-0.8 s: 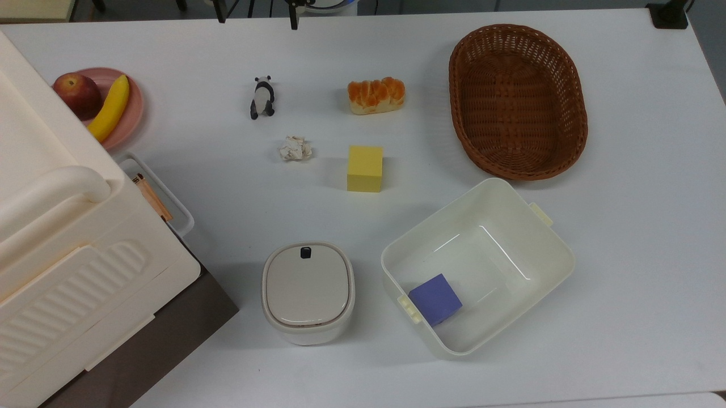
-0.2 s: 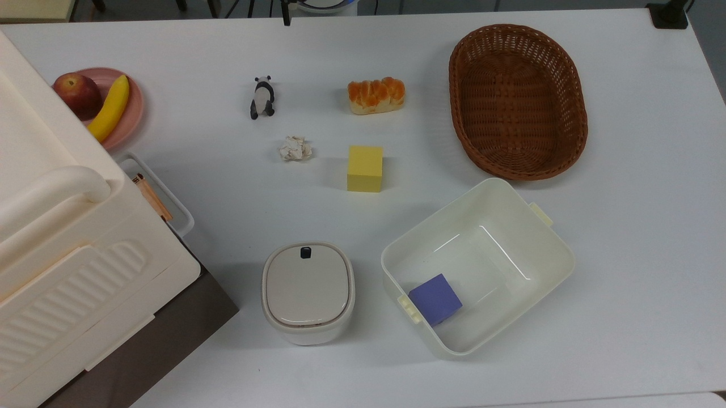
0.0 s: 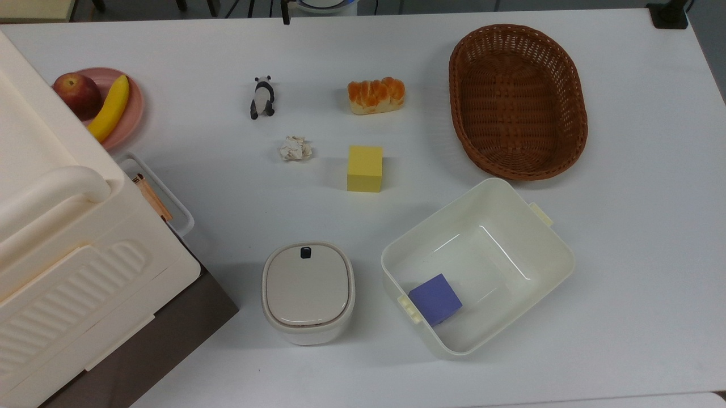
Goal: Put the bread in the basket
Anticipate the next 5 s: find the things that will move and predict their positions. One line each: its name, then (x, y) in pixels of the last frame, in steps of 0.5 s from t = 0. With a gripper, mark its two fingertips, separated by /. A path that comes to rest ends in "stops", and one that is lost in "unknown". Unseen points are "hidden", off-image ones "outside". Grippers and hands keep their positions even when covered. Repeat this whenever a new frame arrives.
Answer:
golden bread roll: (377, 96) (377, 96) (377, 96) (377, 96) (377, 96) (377, 96) (377, 96) (377, 96) (376, 98) (376, 102) (390, 109)
gripper: (220, 14)/(285, 21) (226, 44)/(289, 50) (268, 53)/(330, 53) (318, 59)/(363, 32) (355, 77)/(368, 33) (381, 90)/(383, 49) (373, 96)/(372, 56) (376, 104)/(375, 63) (384, 108)/(382, 69) (376, 112)/(374, 96) (385, 115)/(386, 109)

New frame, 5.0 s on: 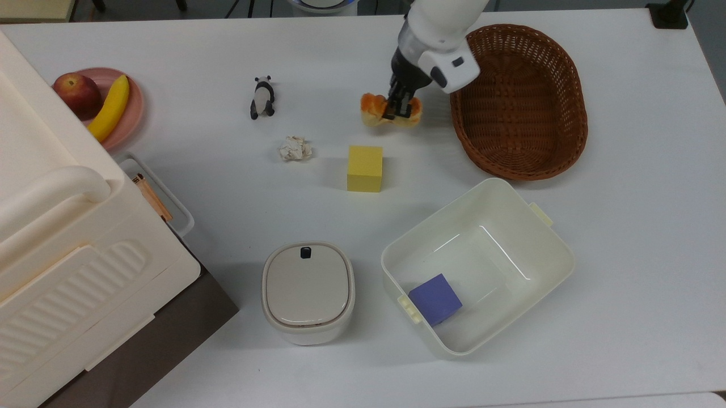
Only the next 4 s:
golden bread roll: (391, 110) (455, 98) (499, 78) (493, 100) (491, 107) stops
gripper: (388, 116)/(389, 111) (453, 105)/(453, 100) (498, 84)/(497, 78) (503, 93)/(499, 64) (483, 90)/(483, 56) (352, 47)/(389, 18) (237, 33)/(302, 28) (242, 34)/(306, 38) (260, 35)/(324, 38)

